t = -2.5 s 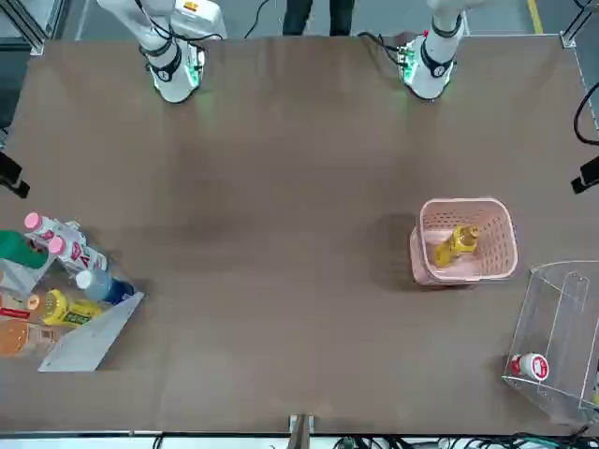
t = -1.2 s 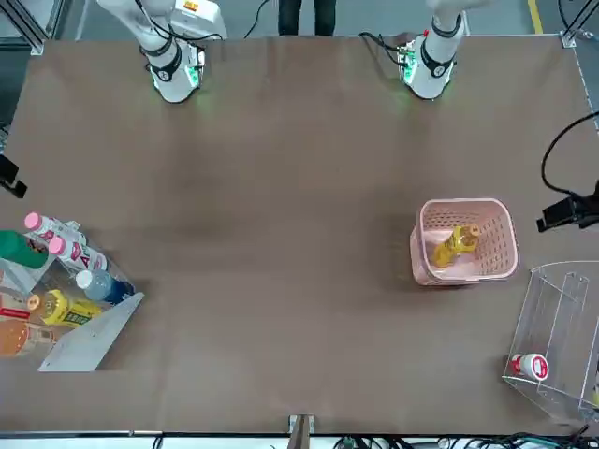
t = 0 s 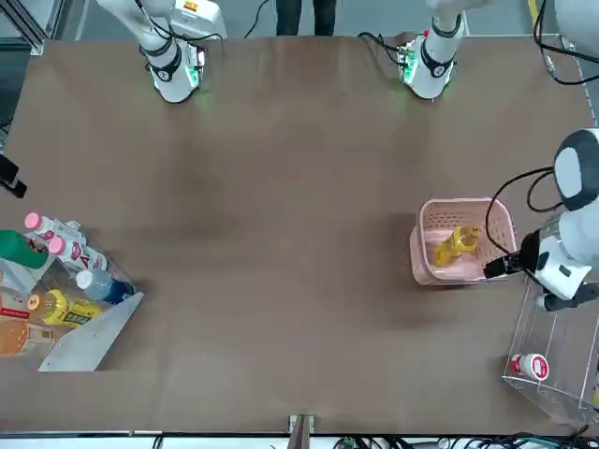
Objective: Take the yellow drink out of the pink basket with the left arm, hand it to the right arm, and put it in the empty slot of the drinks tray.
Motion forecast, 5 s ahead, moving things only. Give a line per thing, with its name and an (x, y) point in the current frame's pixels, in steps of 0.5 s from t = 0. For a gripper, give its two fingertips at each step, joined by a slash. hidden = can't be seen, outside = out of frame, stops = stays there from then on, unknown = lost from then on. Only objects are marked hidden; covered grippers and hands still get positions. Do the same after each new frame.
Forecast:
yellow drink bottle: (457, 244) (457, 244) (457, 244) (457, 244) (457, 244) (457, 244) (455, 245) (456, 247) (475, 243) (487, 223) (487, 208)
right gripper: (484, 268)/(488, 277) (467, 252)/(470, 263) (459, 244)/(462, 255) (456, 236)/(460, 247) (460, 229)/(463, 242) (461, 228)/(465, 241) (463, 227)/(467, 239) (465, 228)/(470, 240) (488, 221)/(493, 234) (501, 201)/(506, 214) (503, 182)/(508, 195)

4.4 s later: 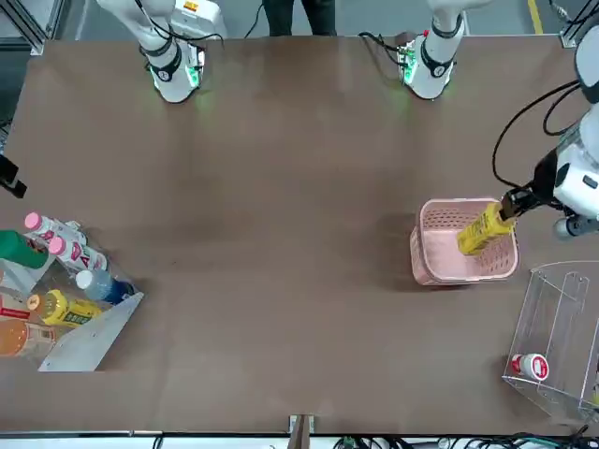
yellow drink bottle: (487, 226) (487, 211) (447, 208) (396, 208) (346, 209) (319, 230) (306, 243) (299, 254) (300, 261) stops
left gripper: (22, 197)/(26, 188) (22, 197)/(26, 188) (20, 196)/(25, 187) (19, 195)/(24, 185) (18, 194)/(23, 183) (22, 189)/(26, 179) (4, 187)/(9, 177) outside outside outside outside
right gripper: (501, 205)/(505, 218) (502, 186)/(508, 199) (456, 184)/(464, 195) (398, 186)/(408, 194) (341, 188)/(353, 193) (308, 210)/(320, 214) (296, 224)/(308, 228) (291, 237)/(304, 241) (291, 244)/(304, 248) (284, 250)/(309, 253) (352, 237)/(372, 243)

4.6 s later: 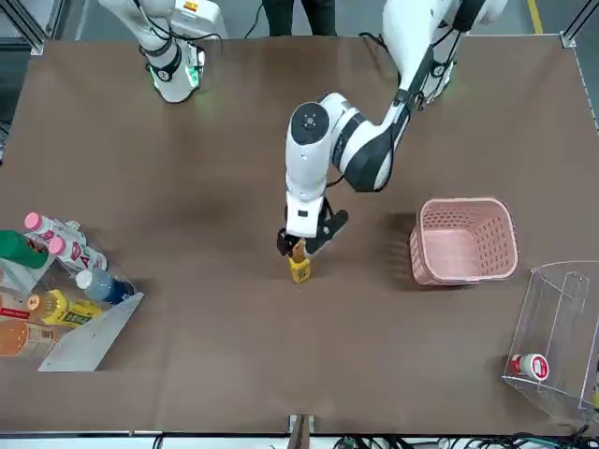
yellow drink bottle: (299, 261) (299, 261) (299, 261) (299, 261) (299, 261) (299, 262) (300, 262) (300, 262) (279, 261) (225, 260) (172, 258)
left gripper: outside outside (161, 212)/(201, 192) (240, 222)/(272, 213) (281, 242)/(308, 235) (289, 249)/(311, 242) (292, 251)/(309, 244) (293, 251)/(308, 245) (271, 252)/(283, 245) (214, 255)/(224, 244) (157, 257)/(164, 244)
right gripper: (283, 252)/(310, 254) (370, 233)/(387, 240) (457, 214)/(465, 225) (519, 204)/(524, 215) (551, 194)/(556, 204) (555, 191)/(561, 202) stops

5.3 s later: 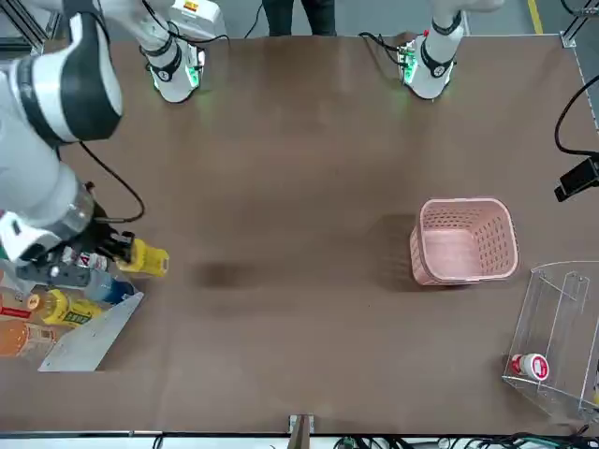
yellow drink bottle: (139, 257) (113, 259) (86, 260) (60, 262) (40, 253) (21, 243) (10, 241) (13, 251) (16, 261) (20, 267) (26, 270)
left gripper: (123, 259)/(128, 243) (90, 259)/(95, 244) (56, 259)/(61, 244) (23, 259)/(28, 245) outside outside outside outside outside outside outside

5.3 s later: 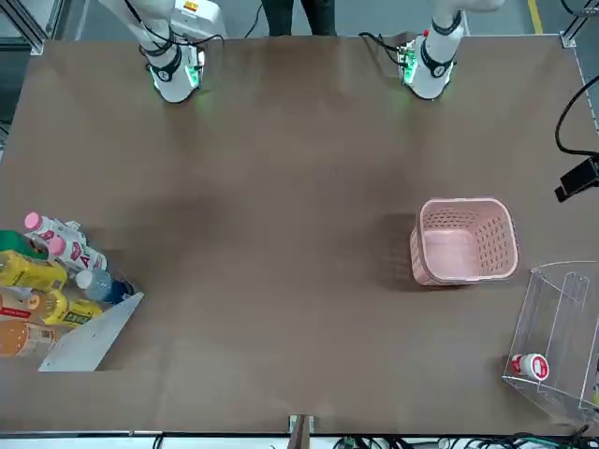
yellow drink bottle: (29, 271) (35, 274) (37, 278) stops
left gripper: outside (2, 275)/(5, 261) (7, 279)/(9, 265) (11, 283)/(13, 268) (12, 286)/(14, 266) (13, 289)/(12, 263) (13, 292)/(9, 259) (23, 248)/(24, 229) (34, 207)/(40, 199) (49, 184)/(53, 175) (52, 186)/(56, 177)

